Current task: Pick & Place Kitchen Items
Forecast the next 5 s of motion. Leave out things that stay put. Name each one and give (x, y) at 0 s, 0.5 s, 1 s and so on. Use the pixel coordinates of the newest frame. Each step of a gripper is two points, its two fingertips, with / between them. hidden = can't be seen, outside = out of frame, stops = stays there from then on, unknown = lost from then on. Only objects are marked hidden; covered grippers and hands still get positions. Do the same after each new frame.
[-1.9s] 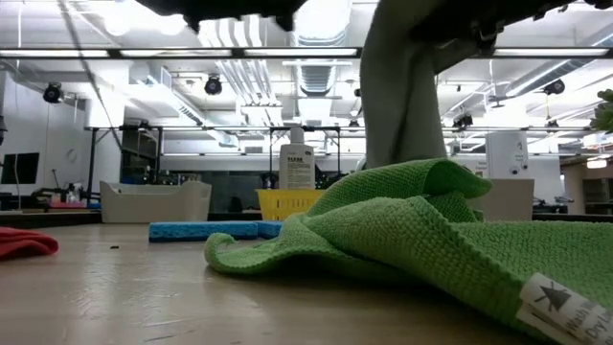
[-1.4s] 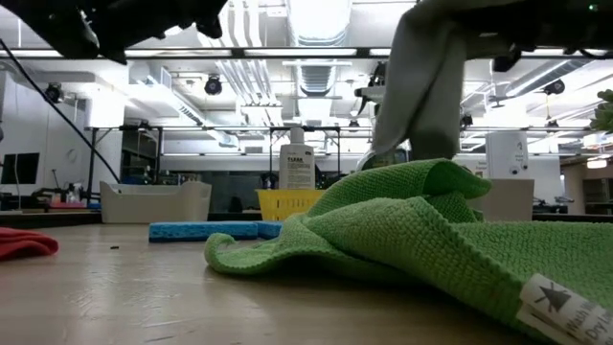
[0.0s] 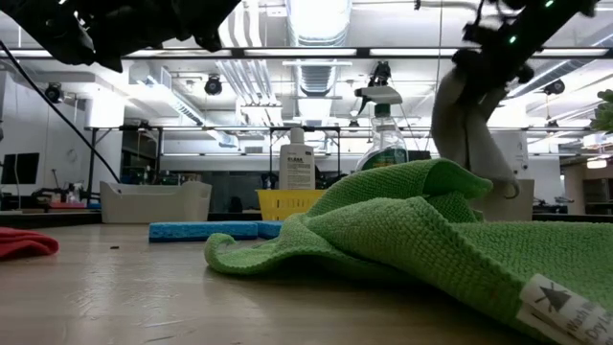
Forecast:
gray cloth: (468, 138) (476, 161) (483, 180) (484, 179) (484, 179) (484, 179) (484, 179) (484, 179) hidden (484, 179) (484, 179)
green microfiber cloth: (431, 243) (431, 243) (431, 243) (431, 243) (431, 243) (431, 243) (431, 244) (428, 236) (411, 191) (371, 89) (452, 73)
robot's left gripper: outside outside (241, 3)/outside (241, 3)/outside (241, 12)/(231, 1) (238, 5)/outside stops
robot's right gripper: (459, 106)/(459, 106) (459, 176)/(459, 176) (456, 170)/(464, 171) (449, 116)/(459, 125) (431, 57)/(422, 80) (417, 71)/(402, 92) (412, 149)/(388, 163) (426, 210)/(406, 213) (398, 112)/(398, 112) outside outside

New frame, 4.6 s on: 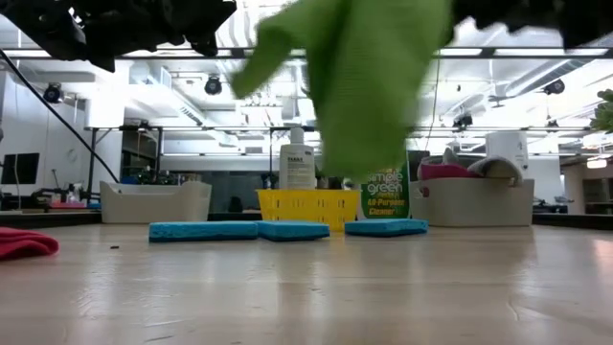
green microfiber cloth: (362, 65) (452, 72) (453, 82) (462, 133) (459, 170) (457, 177) stops
robot's left gripper: (236, 5)/outside (236, 5)/outside (236, 6)/outside (235, 5)/outside (235, 5)/outside (236, 6)/outside (236, 6)/outside outside (268, 59)/(265, 50) (329, 62)/(331, 58) (332, 78)/(335, 76)
robot's right gripper: outside (440, 13)/(440, 13) (464, 19)/(464, 19) (470, 86)/(470, 86) (465, 168)/(465, 168) (465, 184)/(469, 184) (456, 136)/(469, 138) (421, 25)/(424, 43) (409, 31)/(405, 51) outside outside

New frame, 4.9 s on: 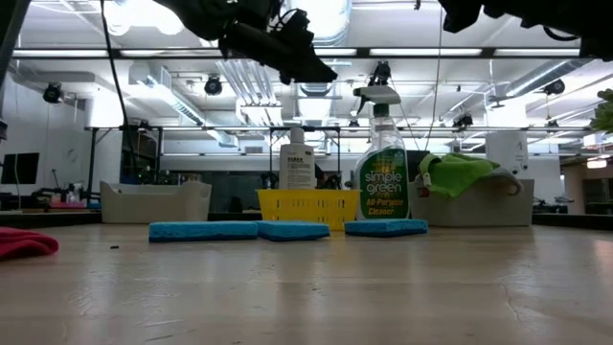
robot's left gripper: (333, 78)/(336, 76) (339, 81)/(343, 79) (352, 87)/(356, 85) (356, 86)/(361, 86) (362, 92)/(367, 92) (367, 89)/(370, 88) (368, 88)/(369, 88) (366, 90)/(370, 89) (369, 96)/(372, 95) (371, 93)/(374, 92) (372, 92)/(374, 91)

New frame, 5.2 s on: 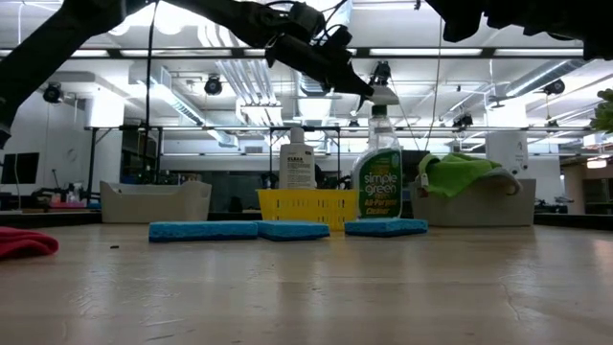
Simple Green spray bottle: (377, 165) (355, 115) (326, 76) (252, 72) (216, 96) (180, 120) (145, 145) (134, 157) stops
robot's left gripper: (370, 89)/(371, 89) (341, 43)/(343, 41) (287, 7)/(289, 4) (221, 4)/(224, 1) (192, 33)/(196, 33) (165, 56)/(170, 57) (144, 71)/(149, 72) (135, 90)/(140, 91) (134, 92)/(139, 93) (131, 93)/(141, 96) (128, 89)/(139, 92)

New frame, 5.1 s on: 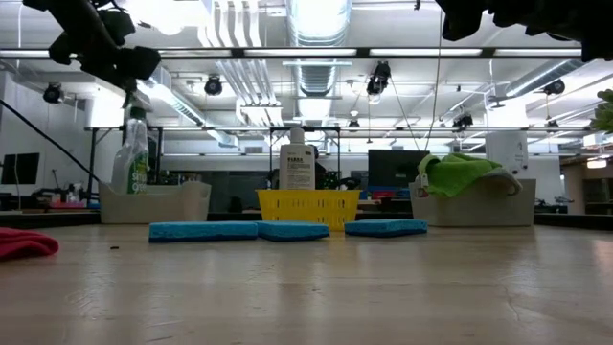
robot's left gripper: (126, 87)/(136, 89) (123, 81)/(134, 83) (137, 51)/(143, 46) outside outside outside outside (215, 12)/outside (178, 56)/(176, 35) (103, 23)/outside outside

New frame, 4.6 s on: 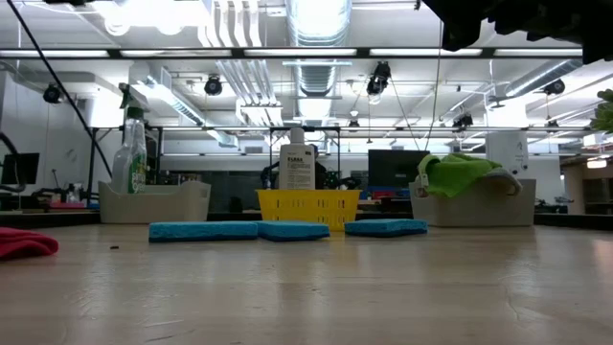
clear spray bottle: hidden hidden hidden hidden hidden hidden hidden (26, 100) (100, 98) (174, 95) (194, 100)
robot's left gripper: (84, 6)/outside outside outside outside outside outside outside outside (138, 19)/(143, 11) (166, 40)/(171, 35) (163, 57)/(168, 55)

